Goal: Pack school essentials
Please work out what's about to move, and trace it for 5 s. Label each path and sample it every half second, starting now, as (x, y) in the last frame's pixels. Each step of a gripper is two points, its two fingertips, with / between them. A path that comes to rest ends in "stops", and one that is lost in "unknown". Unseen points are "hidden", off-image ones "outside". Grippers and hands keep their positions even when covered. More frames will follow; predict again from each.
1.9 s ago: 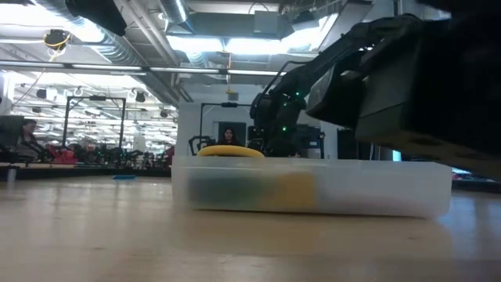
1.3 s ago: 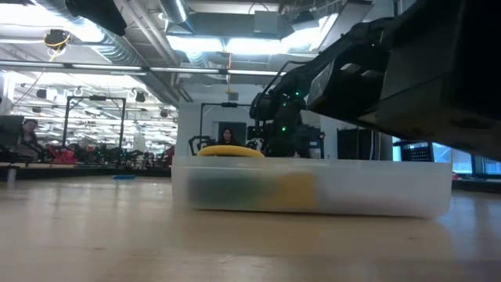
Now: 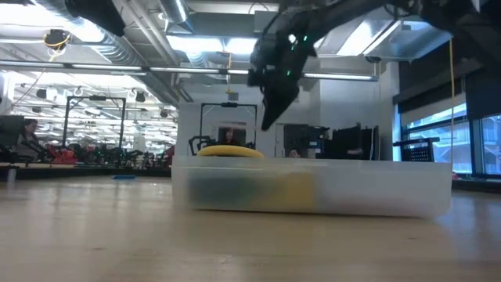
pink pen: (244, 129) (250, 85) (258, 63) (262, 101) (278, 152) hidden hidden hidden hidden hidden hidden
robot's left gripper: (122, 34)/(123, 28) (120, 35)/(120, 28) (115, 23)/(112, 13) (107, 10)/outside (109, 5)/outside (109, 5)/outside (109, 5)/outside (118, 12)/outside (129, 47)/(134, 40) (123, 76)/(131, 72) (129, 108)/(137, 108)
robot's right gripper: (264, 129)/(264, 129) (273, 88)/(273, 90) (287, 59)/(286, 62) (315, 95)/(314, 99) (331, 152)/(331, 153) (343, 167)/(342, 168) (343, 167)/(341, 168) (334, 144)/(333, 147) (310, 53)/(311, 63) outside/(288, 10) (277, 5)/(277, 14)

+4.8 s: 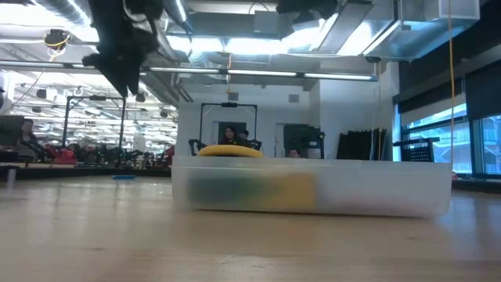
blue eraser: (124, 177) (124, 177) (124, 177) (124, 177) (124, 177) (124, 177) (124, 177) (124, 177) (124, 177) (139, 155) (177, 105)
robot's left gripper: (126, 96)/(135, 94) (139, 114)/(148, 115) (131, 134)/(140, 135) (127, 151)/(134, 153) (124, 161)/(130, 163) (122, 172)/(127, 174) (122, 176)/(127, 178) (122, 177)/(127, 178) (124, 177)/(126, 178) (138, 156)/(140, 156) (180, 105)/(180, 101)
robot's right gripper: outside/(278, 9) (277, 6)/(277, 15) (277, 6)/(277, 15) (277, 6)/(277, 15) (277, 6)/(277, 15) (277, 6)/(277, 15) (277, 6)/(277, 15) (277, 6)/(277, 15) (277, 6)/(277, 15) (296, 1)/(295, 11) (326, 13)/(323, 22)

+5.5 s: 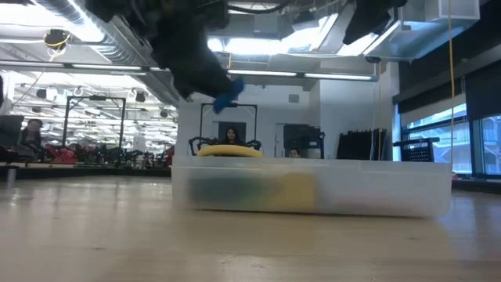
blue eraser: (229, 95) (236, 116) (238, 129) (233, 128) (234, 133) (235, 145) (237, 157) (237, 160) (237, 160) (233, 163) (233, 164)
robot's left gripper: (229, 93)/(229, 87) (243, 128)/(242, 122) (241, 127)/(241, 121) (235, 126)/(232, 119) (235, 127)/(232, 120) (237, 131)/(233, 117) (209, 78)/(199, 50) (180, 129)/(167, 120) (204, 97)/(186, 91) (233, 142)/(222, 143) (234, 153)/(224, 155)
robot's right gripper: (348, 35)/(345, 43) (347, 34)/(345, 43) (347, 34)/(345, 43) (347, 34)/(345, 43) (347, 34)/(345, 43) (347, 34)/(345, 43) (348, 35)/(346, 44) (345, 48)/(344, 56) (338, 61)/(339, 65) (343, 102)/(347, 102) (354, 149)/(359, 149)

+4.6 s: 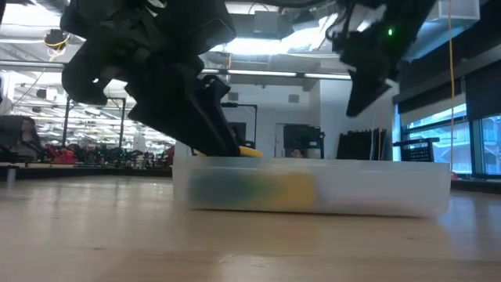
translucent pencil case with gray lid: (311, 186) (312, 186) (312, 186) (311, 186) (302, 180) (289, 168) (276, 156) (266, 144) (261, 144) (255, 144) (240, 143)
blue eraser: (233, 164) (233, 164) (233, 164) (234, 164) (233, 164) (229, 162) (225, 159) (221, 157) (211, 156) (202, 153) (186, 152)
yellow-handled scissors: (250, 159) (250, 159) (250, 159) (252, 160) (251, 161) (246, 164) (241, 167) (237, 170) (226, 167) (212, 163) (198, 156)
green and yellow crayon box: (253, 192) (255, 192) (255, 192) (257, 191) (257, 190) (248, 189) (238, 188) (231, 187) (220, 187) (209, 187) (195, 191)
robot's left gripper: (234, 149)/(223, 151) (234, 153)/(223, 155) (233, 154)/(224, 156) (236, 155)/(227, 157) (237, 158)/(229, 159) (230, 164)/(221, 166) (218, 172)/(208, 175) (216, 173)/(207, 177) (209, 162)/(198, 163) (208, 146)/(195, 145) (189, 84)/(173, 74)
robot's right gripper: (347, 114)/(351, 113) (359, 157)/(365, 157) (354, 171)/(360, 172) (349, 187)/(354, 188) (336, 180)/(339, 181) (325, 171)/(326, 169) (316, 160)/(315, 157) (311, 132)/(309, 129) (315, 128)/(312, 125) stops

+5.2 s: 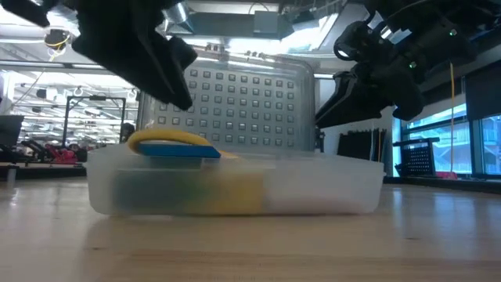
translucent pencil case with gray lid: (233, 143) (233, 184) (218, 183) (217, 183) (217, 183) (216, 183) (214, 183) (225, 181) (233, 180) (238, 178) (245, 173)
blue eraser: (179, 152) (178, 150) (156, 150) (155, 150) (155, 150) (155, 150) (153, 150) (166, 150) (176, 149) (183, 149) (190, 147)
yellow-handled scissors: (192, 153) (185, 161) (170, 162) (169, 162) (169, 162) (169, 162) (168, 162) (177, 161) (184, 160) (189, 160) (194, 159)
green and yellow crayon box: (189, 193) (185, 191) (168, 188) (166, 188) (166, 188) (166, 188) (164, 188) (176, 189) (185, 191) (192, 192) (200, 193)
robot's left gripper: (187, 101)/(172, 95) (179, 139)/(161, 137) (159, 123)/(148, 120) (132, 110)/(130, 108) (136, 160)/(137, 162) (148, 161)/(150, 163) (150, 177)/(151, 180) (156, 175)/(156, 178) (157, 169)/(155, 174) (157, 166)/(154, 171) (160, 157)/(155, 164)
robot's right gripper: (317, 124)/(313, 121) (313, 119)/(310, 117) (312, 119)/(310, 117) (306, 125)/(306, 126) (309, 156)/(311, 158) (293, 182)/(296, 182) (284, 183)/(287, 183) (281, 180)/(283, 180) (280, 180)/(282, 179) (276, 175)/(276, 174) (276, 175)/(276, 173)

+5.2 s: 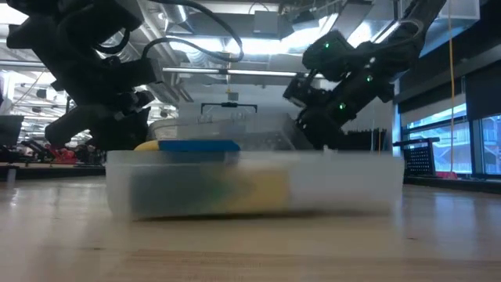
translucent pencil case with gray lid: (252, 170) (243, 164) (265, 162) (287, 159) (307, 158) (313, 162) (320, 166) (324, 170) (311, 171) (275, 171) (264, 168)
blue eraser: (199, 146) (196, 147) (259, 148) (322, 148) (372, 149) (373, 149) (375, 149) (377, 149) (371, 147) (305, 147) (251, 154)
yellow-handled scissors: (200, 158) (194, 158) (218, 156) (243, 153) (262, 151) hidden hidden hidden hidden hidden hidden
green and yellow crayon box: (210, 192) (204, 197) (259, 199) (315, 201) (360, 203) (362, 204) (363, 205) (364, 205) (351, 205) (297, 194) (261, 183)
robot's left gripper: (159, 157)/(153, 164) (161, 154)/(155, 161) (181, 124)/(173, 131) (189, 102)/(181, 108) (202, 81)/(192, 84) (208, 52)/(193, 49) (211, 47)/(193, 42) (195, 7)/(181, 1) (191, 2)/outside (187, 12)/(172, 3) (179, 43)/(167, 37)
robot's right gripper: (274, 161)/(274, 159) (276, 147)/(275, 146) (278, 138)/(277, 137) (284, 127)/(282, 127) (285, 110)/(283, 110) (289, 83)/(288, 85) (294, 68)/(292, 70) (343, 34)/(330, 46) (360, 154)/(346, 158) (296, 158)/(296, 159) (273, 146)/(278, 146)

